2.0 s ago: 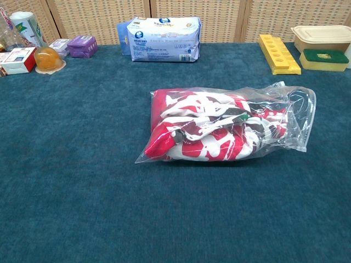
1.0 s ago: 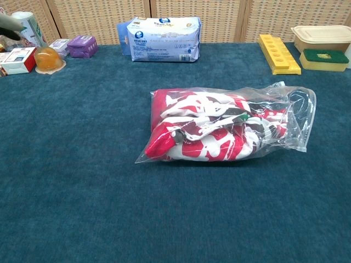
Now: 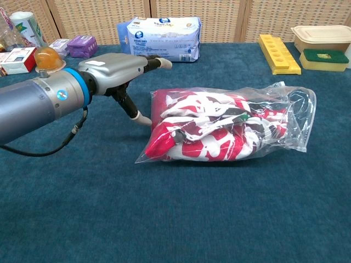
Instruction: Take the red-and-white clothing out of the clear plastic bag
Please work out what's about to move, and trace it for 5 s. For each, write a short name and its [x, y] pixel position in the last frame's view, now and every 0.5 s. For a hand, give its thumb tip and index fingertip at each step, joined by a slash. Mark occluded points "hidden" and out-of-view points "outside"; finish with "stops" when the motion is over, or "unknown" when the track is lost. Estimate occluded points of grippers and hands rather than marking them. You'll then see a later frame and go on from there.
clear plastic bag: [228, 123] [228, 123] [229, 124] [228, 122] [230, 124] [230, 124] [230, 125] [228, 124] [226, 105] [239, 54] [248, 67]
red-and-white clothing: [212, 125] [212, 125] [213, 127] [217, 118] [216, 119] [216, 119] [217, 121] [218, 121] [216, 108] [229, 59] [237, 74]
left robot hand: [151, 123]/[171, 66] [162, 126]/[186, 66] [174, 145]/[202, 81] [166, 110]/[188, 56] [165, 77]/[192, 20] [167, 111]/[223, 62] [189, 127]/[250, 89] [202, 139]/[257, 111] [228, 113]/[248, 85] [239, 58]/[252, 27] [245, 77]/[259, 46]

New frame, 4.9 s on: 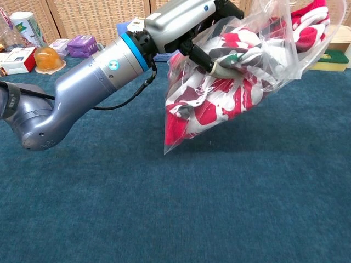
clear plastic bag: [245, 64] [262, 77] [267, 81] [271, 83] [275, 83] [275, 81] [276, 75] [279, 74] [280, 72] [281, 72] [282, 75]
red-and-white clothing: [234, 71] [252, 84] [259, 90] [264, 91] [268, 91] [268, 88] [269, 84] [273, 83] [273, 81] [274, 82] [275, 85]
left robot hand: [241, 75]/[256, 43] [258, 88]/[271, 58] [268, 94]/[280, 65] [273, 96]/[286, 66] [276, 96]/[288, 66] [275, 93]/[287, 63] [277, 88]/[288, 57] [282, 85]/[293, 54] [285, 82]/[294, 48] [289, 82]/[297, 47] [291, 84]/[299, 46]

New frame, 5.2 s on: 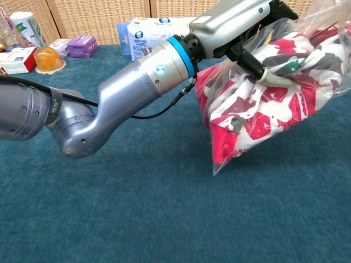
clear plastic bag: [282, 76] [282, 77] [281, 76] [280, 75] [278, 73] [279, 73] [274, 74] [272, 76] [275, 77] [282, 87] [288, 97]
red-and-white clothing: [276, 87] [274, 90] [272, 89] [271, 86] [270, 84] [270, 85] [265, 87] [265, 94] [262, 99] [269, 105] [279, 110]
left robot hand: [292, 84]/[300, 46] [289, 87]/[298, 50] [286, 87]/[294, 49] [283, 85]/[291, 47] [282, 83]/[290, 46] [285, 82]/[292, 43] [279, 82]/[284, 42] [271, 85]/[271, 46] [252, 77]/[260, 36] [212, 64]/[227, 15] [172, 79]/[195, 35]
right robot hand: outside outside outside outside outside [342, 43]/[346, 24] [338, 40]/[343, 25] [342, 54]/[346, 38] [340, 65]/[342, 49] [342, 68]/[342, 52] outside

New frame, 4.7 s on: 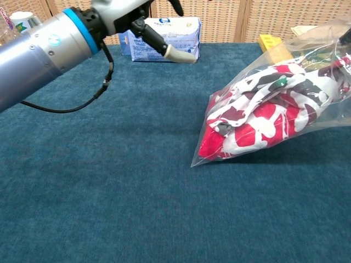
clear plastic bag: [285, 94] [291, 99] [296, 102] [298, 102] [301, 102] [297, 107] [271, 115] [251, 125] [245, 124] [234, 123] [215, 121]
red-and-white clothing: [274, 108] [283, 111] [290, 112] [292, 113] [296, 114] [293, 116] [269, 125] [254, 130] [255, 126] [254, 122] [252, 118]
left robot hand: [195, 59]/[213, 8] [156, 93]/[183, 53] [188, 100]/[212, 67] [216, 103]/[231, 82] [224, 108]/[233, 91] [220, 106]/[225, 93] [194, 104]/[196, 92] [163, 116]/[163, 106] [160, 113]/[157, 104] [153, 108]/[149, 101] [140, 100]/[135, 94]
right robot hand: [347, 68]/[343, 53] outside outside outside outside outside [349, 94]/[347, 78] [350, 100]/[346, 85] [347, 95]/[346, 80] [343, 92]/[344, 77] [341, 90]/[343, 75]

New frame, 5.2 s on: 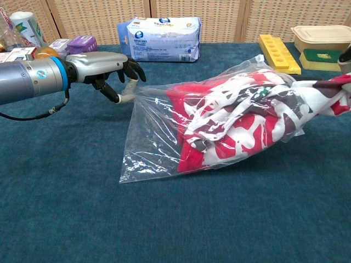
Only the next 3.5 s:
clear plastic bag: [207, 119] [183, 114] [112, 113] [93, 127] [90, 128] [89, 138] [89, 141] [89, 141]
red-and-white clothing: [252, 115] [252, 104] [285, 101] [286, 115] [286, 129] [286, 132] stops
left robot hand: [134, 97]/[129, 91] [108, 84]/[102, 79] [50, 73]/[42, 67] [26, 93]/[30, 79] [18, 93]/[34, 48] [9, 103]/[26, 54] outside outside
right robot hand: [343, 87]/[345, 73] [350, 78]/[349, 62] outside outside outside outside outside outside

